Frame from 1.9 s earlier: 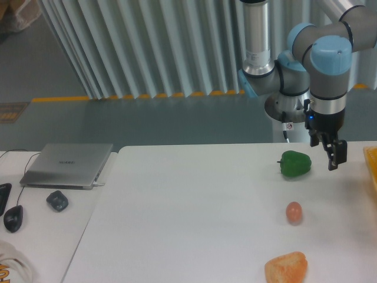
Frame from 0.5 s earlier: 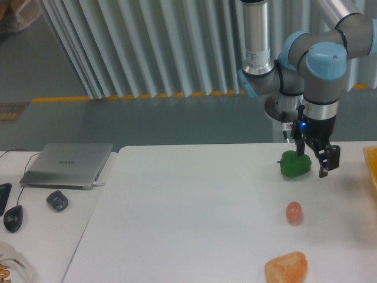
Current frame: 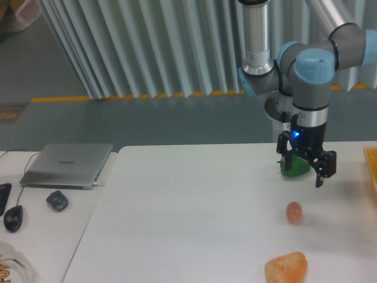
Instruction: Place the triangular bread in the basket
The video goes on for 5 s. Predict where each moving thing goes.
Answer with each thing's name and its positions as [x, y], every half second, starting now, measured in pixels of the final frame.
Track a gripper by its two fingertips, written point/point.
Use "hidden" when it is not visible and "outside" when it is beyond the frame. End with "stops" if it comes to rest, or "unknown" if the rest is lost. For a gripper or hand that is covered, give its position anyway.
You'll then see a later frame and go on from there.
gripper: [317, 185]/[290, 168] [314, 199]/[279, 189] [310, 219]/[275, 212] [308, 236]/[273, 227] [301, 242]/[267, 233] [301, 248]/[268, 239] [318, 247]/[282, 243] [314, 253]/[278, 249] [305, 259]/[270, 252] [298, 259]/[265, 252] [309, 259]/[274, 254]

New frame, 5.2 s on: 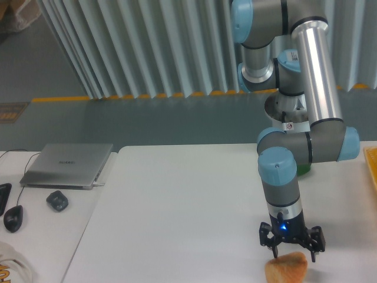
triangular orange bread: [286, 269] [287, 271] [288, 272] [286, 268] [289, 250] [303, 222] [325, 202] [369, 188] hidden hidden hidden
gripper: [313, 260]/[278, 256] [316, 261]/[281, 258] [305, 262]/[292, 261] [298, 260]/[294, 260] [301, 238]/[296, 236] [318, 210]/[313, 208] [340, 191]/[336, 188] outside outside outside outside

